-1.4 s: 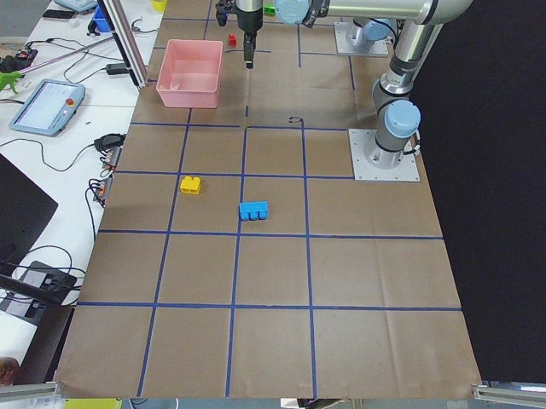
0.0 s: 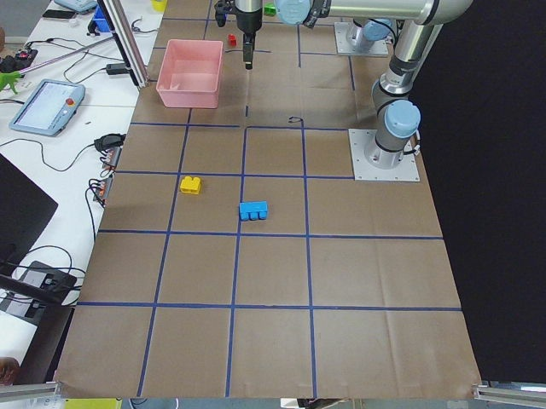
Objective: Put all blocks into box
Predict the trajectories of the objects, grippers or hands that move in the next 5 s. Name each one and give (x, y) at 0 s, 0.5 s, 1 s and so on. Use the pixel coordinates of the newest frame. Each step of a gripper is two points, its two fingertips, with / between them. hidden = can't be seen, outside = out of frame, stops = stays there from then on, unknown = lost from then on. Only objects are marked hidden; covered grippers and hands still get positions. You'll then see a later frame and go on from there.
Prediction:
blue block: (253, 210) (253, 210) (253, 210) (253, 210) (253, 210) (253, 210) (253, 210) (253, 210) (253, 210) (253, 210) (248, 201)
robot's left gripper: (249, 69)/(251, 51) (244, 98)/(244, 78) (252, 142)/(251, 119) (258, 176)/(258, 152) (251, 202)/(251, 178) (247, 218)/(248, 195) (248, 222)/(247, 200) (250, 224)/(248, 202) stops
robot's right gripper: (265, 1)/outside (265, 2)/outside outside outside outside outside outside (268, 2)/outside (267, 4)/outside (267, 7)/outside (265, 10)/(268, 2)

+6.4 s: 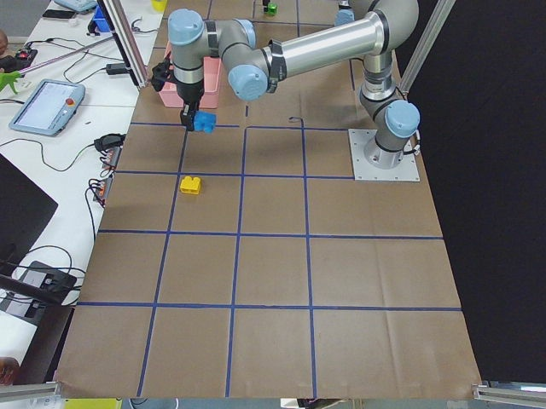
blue block: (201, 122) (189, 92) (183, 72) (190, 74) (195, 81) (197, 91) stops
robot's left gripper: (191, 129)/(195, 115) (174, 90)/(178, 79) (176, 77)/(179, 66) (185, 82)/(188, 72) (188, 83)/(191, 73) (188, 83)/(191, 70) (183, 78)/(186, 63) (175, 75)/(177, 58) (166, 101)/(169, 82) (173, 162)/(179, 139) (183, 183)/(188, 161)
robot's right gripper: (267, 12)/(270, 4) (268, 13)/(270, 4) (269, 14)/(271, 7) (269, 12)/(270, 8) (269, 12)/(270, 8) (270, 11)/(271, 8) (274, 8)/(275, 7) outside outside outside (195, 32)/(196, 32)

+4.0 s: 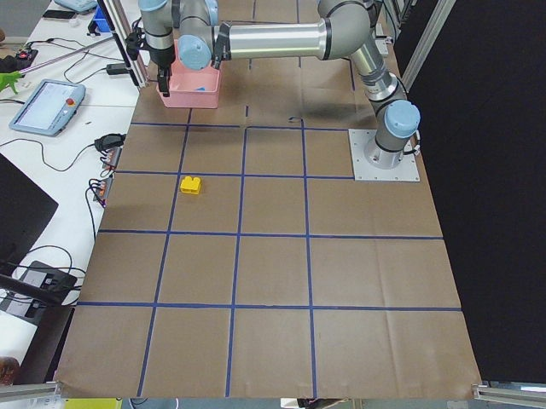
yellow block: (190, 185) (190, 185) (190, 185) (190, 185) (190, 185) (190, 185) (190, 186) (189, 184) (184, 176) (175, 144) (172, 115)
robot's left gripper: (167, 97)/(169, 78) (172, 159)/(178, 137) (183, 182)/(188, 160) (187, 191)/(192, 170) (190, 194)/(195, 173) (191, 195)/(196, 175) (192, 193)/(195, 179) (192, 193)/(195, 180) (186, 184)/(189, 171) (176, 166)/(180, 152) (169, 115)/(175, 104)
robot's right gripper: outside outside (197, 30)/(198, 30) (190, 53)/(193, 51) (191, 53)/(199, 47) (198, 38)/(203, 28) (203, 18)/(203, 7) (215, 18)/(214, 7) (223, 29)/(222, 18) (228, 32)/(234, 21) (228, 30)/(241, 22)

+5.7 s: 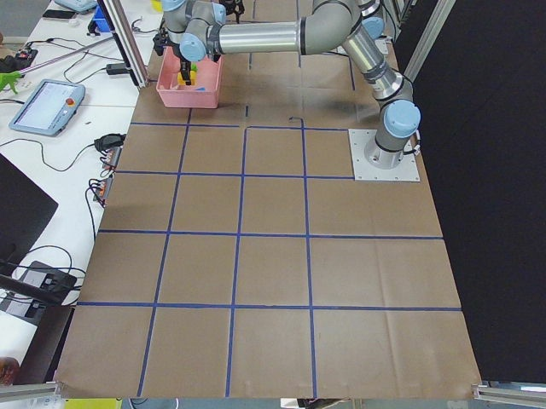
red block: hidden hidden hidden hidden (232, 38) (230, 32) (226, 25) (213, 16) (201, 29) (202, 42) (207, 53)
robot's left gripper: (189, 84)/(189, 74) (192, 83)/(191, 73) (189, 79)/(187, 63) (181, 71)/(182, 54) (197, 71)/(200, 53) (234, 72)/(235, 53) (247, 71)/(248, 52) stops
robot's right gripper: (223, 30)/(239, 24) (224, 36)/(240, 31) (225, 41)/(240, 36) (227, 44)/(242, 38) (230, 44)/(241, 40) (231, 42)/(238, 39) (226, 29)/(232, 27) (214, 18)/(219, 15) (199, 34)/(204, 33) (194, 52)/(198, 52) (190, 48)/(200, 47)

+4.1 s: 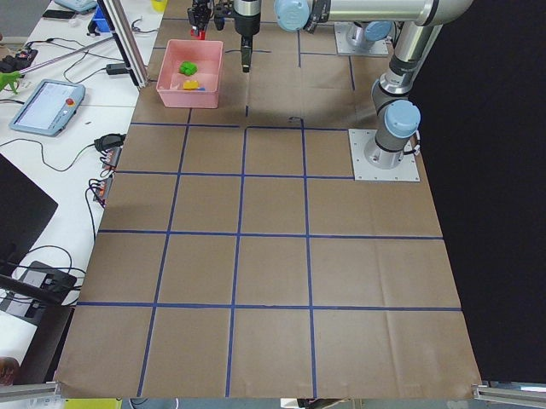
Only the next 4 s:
red block: (198, 34) (203, 45) (209, 56) (211, 60) stops
robot's right gripper: (197, 42)/(201, 41) (193, 53)/(198, 52) (189, 46)/(200, 45) (197, 24)/(204, 19) outside outside (268, 0)/outside stops

